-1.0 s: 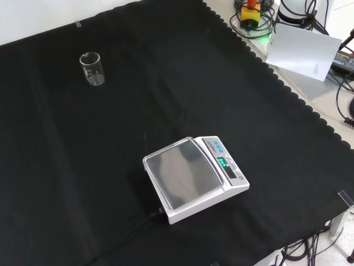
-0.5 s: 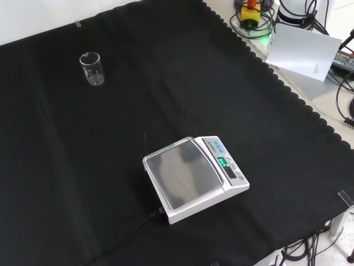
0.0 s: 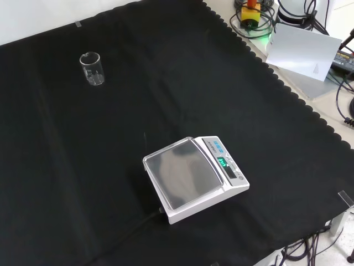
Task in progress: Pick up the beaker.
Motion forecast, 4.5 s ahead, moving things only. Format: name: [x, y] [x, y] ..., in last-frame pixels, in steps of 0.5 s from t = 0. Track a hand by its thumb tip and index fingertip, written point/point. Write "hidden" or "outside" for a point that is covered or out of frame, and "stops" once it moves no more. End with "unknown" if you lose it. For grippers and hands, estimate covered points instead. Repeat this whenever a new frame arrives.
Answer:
white and black robot hand: outside outside [144, 15]/[103, 0] [117, 29]/[74, 9] [112, 41]/[71, 24] [107, 53]/[67, 38] [102, 65]/[64, 52] [99, 72]/[65, 61] [101, 74]/[76, 65] [102, 76]/[85, 69]

